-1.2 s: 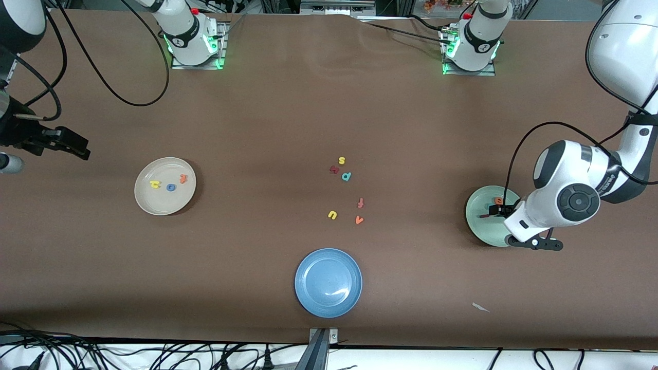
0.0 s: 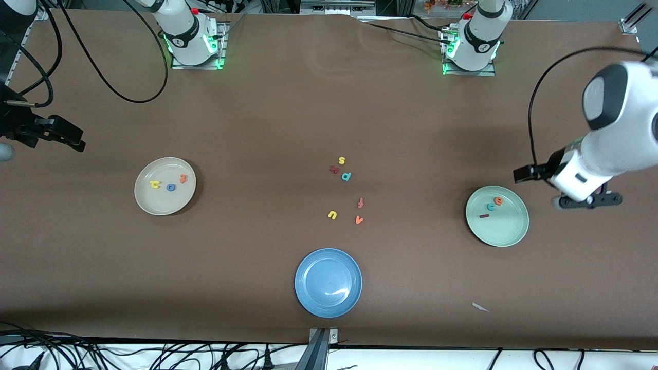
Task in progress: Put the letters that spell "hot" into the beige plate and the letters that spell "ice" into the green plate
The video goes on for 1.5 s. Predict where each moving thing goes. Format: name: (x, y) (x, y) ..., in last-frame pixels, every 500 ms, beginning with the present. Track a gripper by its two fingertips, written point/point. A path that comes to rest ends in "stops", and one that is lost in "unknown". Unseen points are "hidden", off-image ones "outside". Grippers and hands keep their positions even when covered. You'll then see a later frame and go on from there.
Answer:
robot's left gripper: (516, 179)/(549, 177) (536, 150)/(574, 150) (546, 142)/(587, 142) (545, 130)/(586, 131)

